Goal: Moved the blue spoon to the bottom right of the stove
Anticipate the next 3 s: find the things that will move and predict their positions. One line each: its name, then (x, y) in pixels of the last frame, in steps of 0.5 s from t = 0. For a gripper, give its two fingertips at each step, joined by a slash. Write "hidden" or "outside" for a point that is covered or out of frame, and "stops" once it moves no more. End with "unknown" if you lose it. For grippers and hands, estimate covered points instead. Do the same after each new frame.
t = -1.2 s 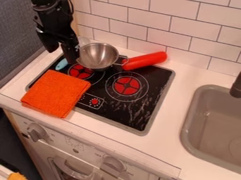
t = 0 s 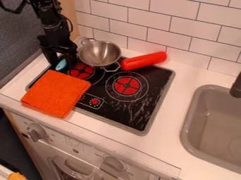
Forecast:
blue-handled spoon: (73, 52) (71, 50) (69, 49) (102, 53) (128, 67) (139, 86) (139, 106)
orange cloth: (56, 93) (56, 96) (57, 99) stops
black robot gripper: (54, 65)/(71, 67) (54, 62)/(66, 64) (54, 58)/(62, 61) (84, 65)/(93, 69) (108, 78)/(117, 83) (116, 96)/(127, 105) (111, 104)/(131, 112)

